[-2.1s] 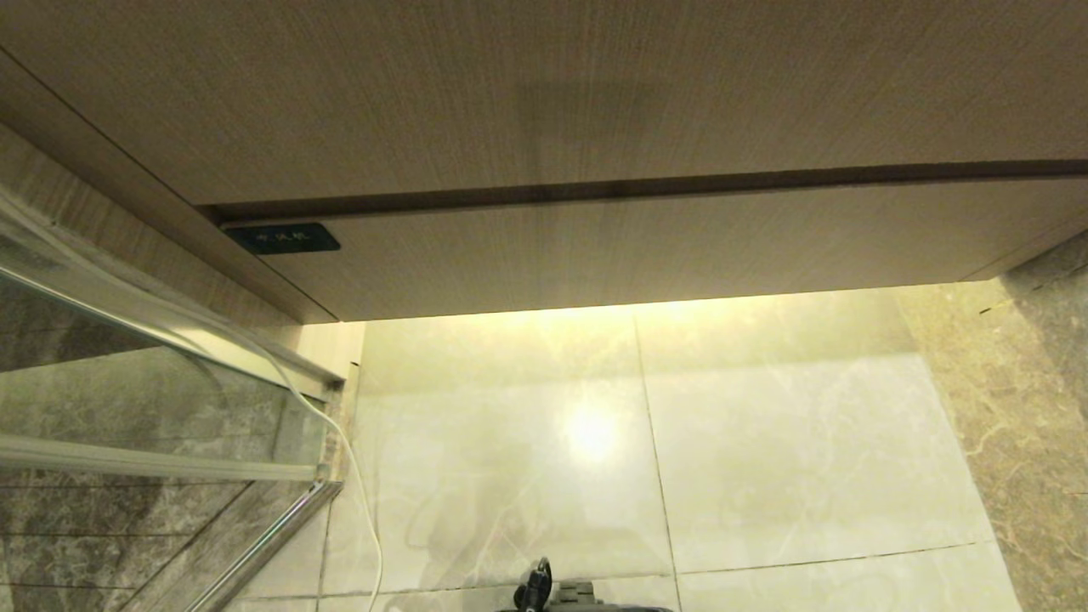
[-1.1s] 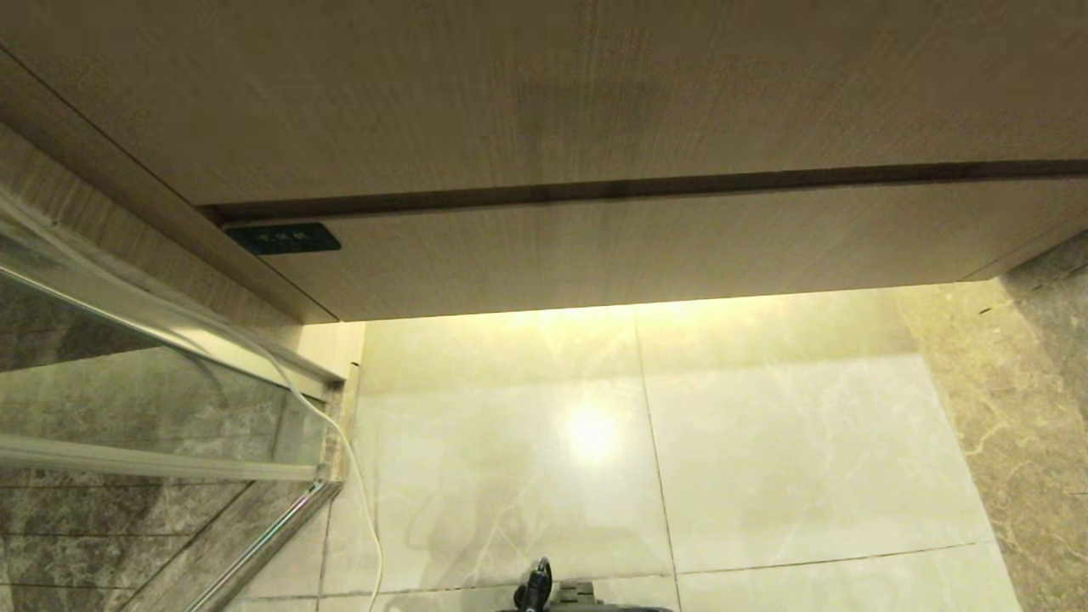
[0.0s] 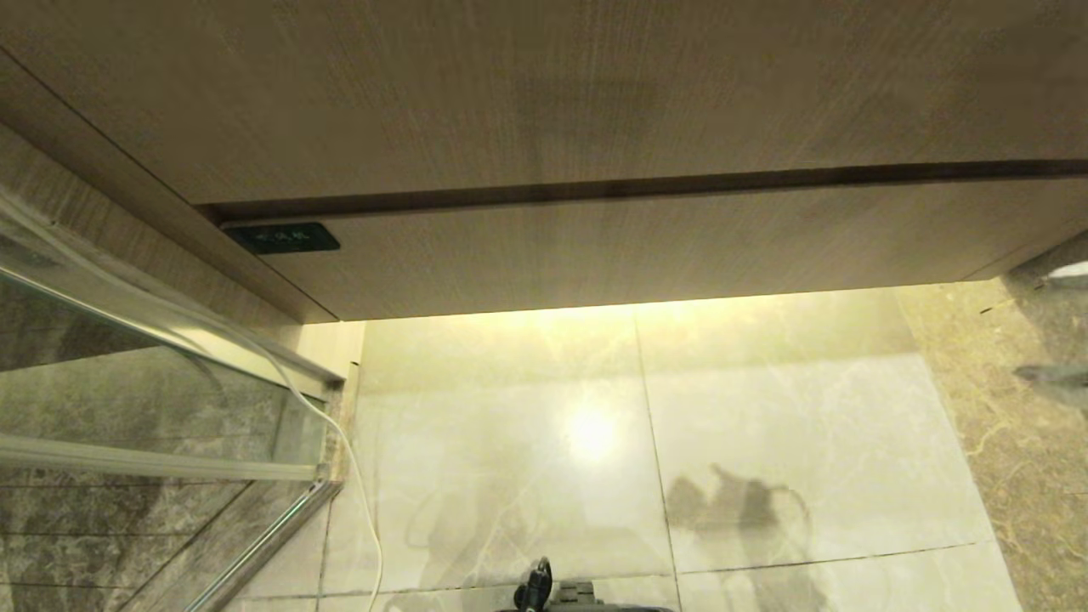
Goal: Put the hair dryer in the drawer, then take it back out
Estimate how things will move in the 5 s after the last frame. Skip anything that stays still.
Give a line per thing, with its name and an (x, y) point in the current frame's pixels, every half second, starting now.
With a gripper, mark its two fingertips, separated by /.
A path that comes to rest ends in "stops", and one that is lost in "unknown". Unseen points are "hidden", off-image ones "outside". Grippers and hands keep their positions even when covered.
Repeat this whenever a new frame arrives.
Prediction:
wooden drawer: (646, 250) (646, 250) (646, 250) (646, 250) (646, 250) (646, 250) (646, 250) (646, 269) (646, 325) (646, 323) (652, 356)
robot's right gripper: (1011, 393)/(1033, 299) (831, 384)/(842, 259) (778, 353)/(796, 238) (759, 329)/(776, 222) (745, 301)/(763, 200) (728, 287)/(748, 193) (715, 282)/(737, 193) (731, 326)/(745, 240) (804, 431)/(801, 336) (849, 482)/(853, 376) (933, 588)/(952, 461)

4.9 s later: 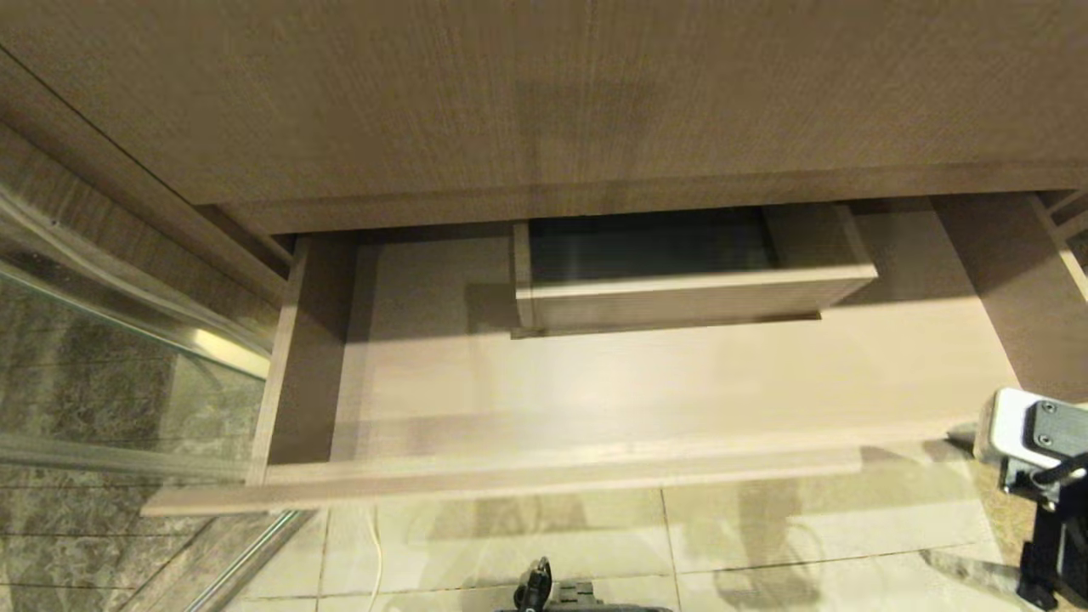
wooden drawer: (651, 348) (659, 401) (660, 405) (660, 405) (660, 405) (660, 405) (679, 410) (754, 443) (738, 440) (648, 415) (624, 418)
robot's right gripper: (923, 574)/(941, 451) (974, 590)/(1007, 457) outside outside outside outside stops

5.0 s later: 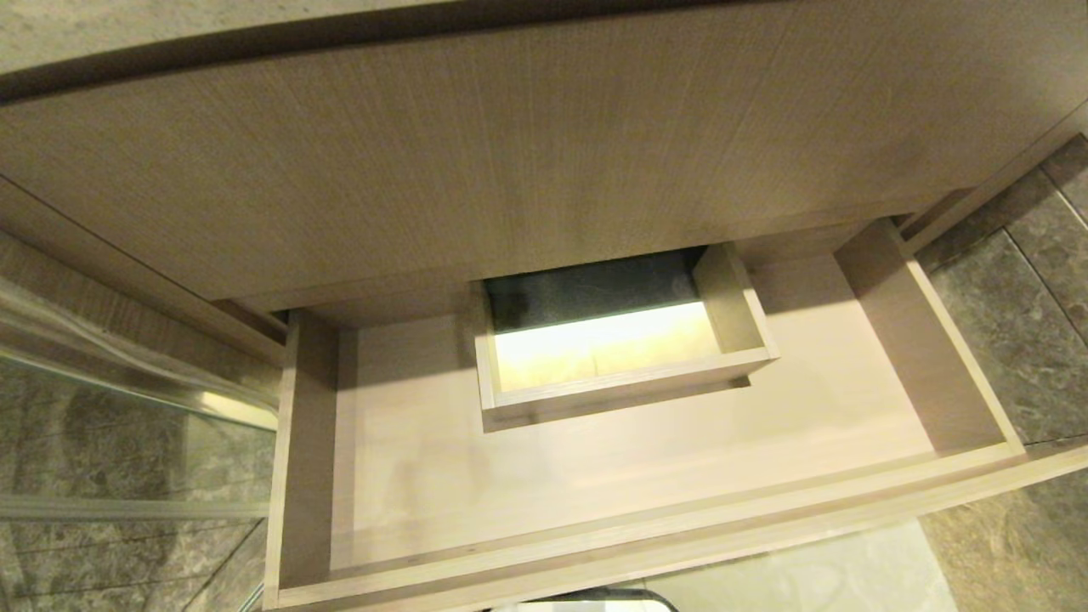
wooden drawer: (624, 418) (622, 418) (620, 427) (617, 435) (616, 439) (618, 463) (621, 490) (625, 511) (629, 531) (632, 551) (632, 553)
white hair dryer with cord: hidden hidden hidden (921, 29) (892, 54) (903, 85) (929, 133) (947, 167) (961, 195) (975, 223) (976, 224)

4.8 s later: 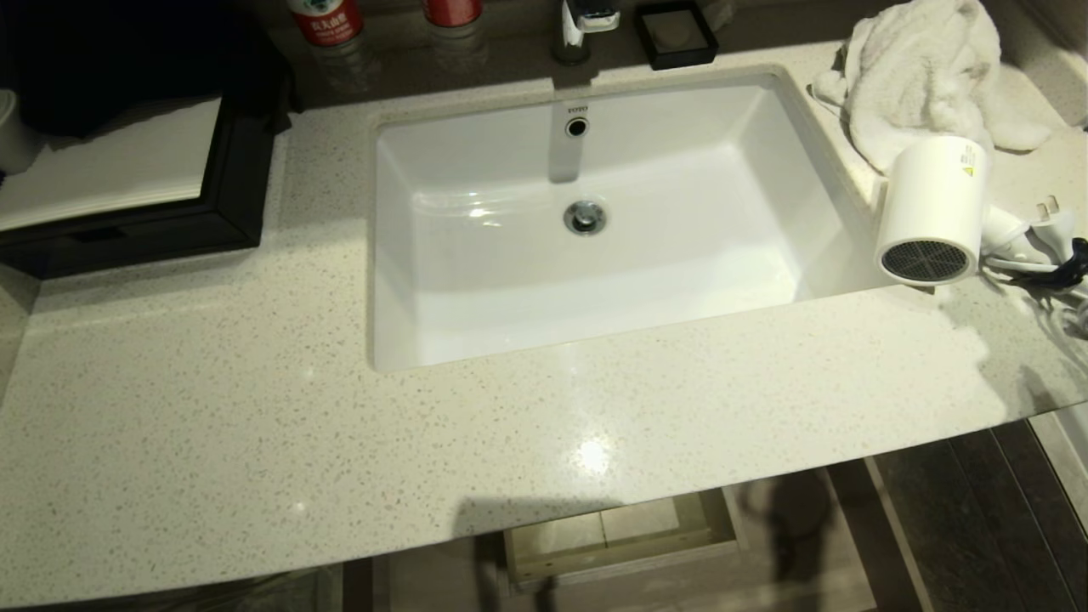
white hair dryer with cord: (976, 224) (976, 224) (976, 224) (976, 224) (976, 224) (975, 223) (974, 223) (978, 222) (985, 211) (1004, 186) (1028, 166)
robot's right gripper: outside outside outside (1076, 322)/(1081, 240) (1028, 323)/(1028, 247) (990, 308)/(994, 233) (981, 307)/(986, 236) (987, 291)/(996, 246) (997, 282)/(1006, 250) (1027, 259)/(1045, 231) outside

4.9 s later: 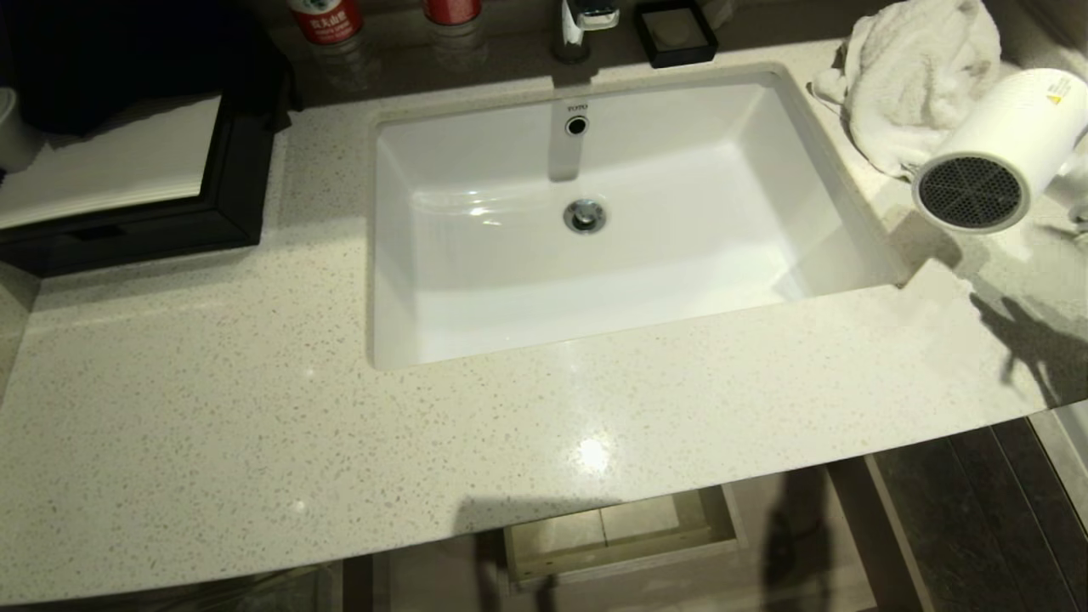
wooden drawer: (632, 553) (628, 529) (624, 505) (620, 481) (617, 450) (613, 414) (611, 386) (612, 379) (614, 371) (620, 368) (626, 365)
white hair dryer with cord: (1023, 165) (1042, 170) (1060, 175) (1078, 180) (1082, 182) (1086, 192) hidden hidden hidden hidden hidden
robot's right gripper: (1077, 253)/outside outside outside outside outside outside outside outside outside outside outside

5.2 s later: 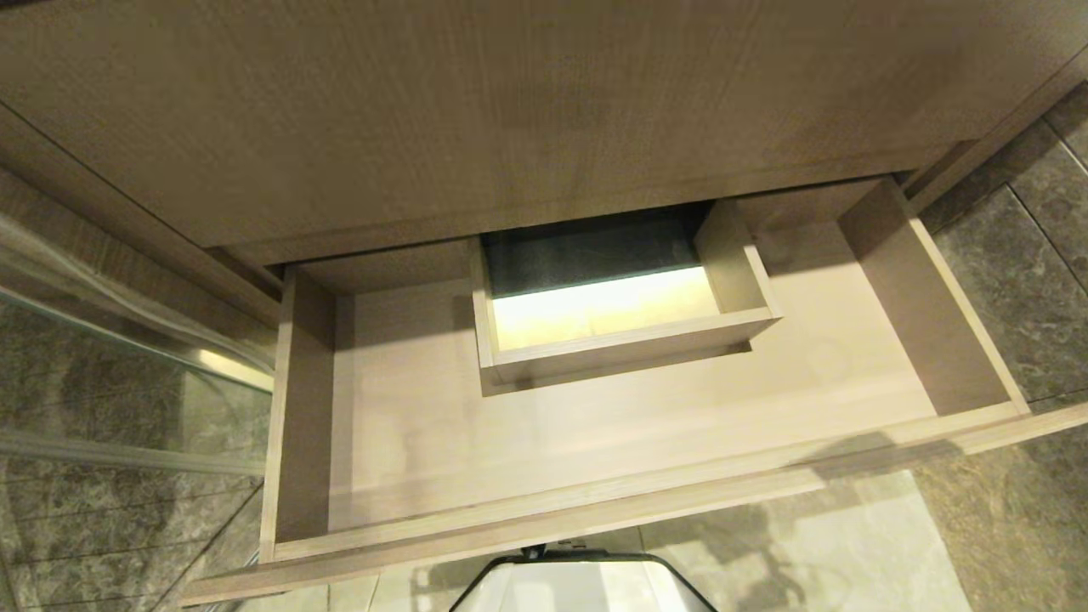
white hair dryer with cord: hidden hidden hidden (1009, 235) (934, 280) (890, 294) (867, 288) (848, 284) stops
robot's right gripper: outside outside outside (1018, 300)/(1056, 282) (920, 321)/(954, 307) (856, 323)/(885, 311) (834, 310)/(871, 295) (877, 273)/(917, 259) (1086, 229)/outside outside outside

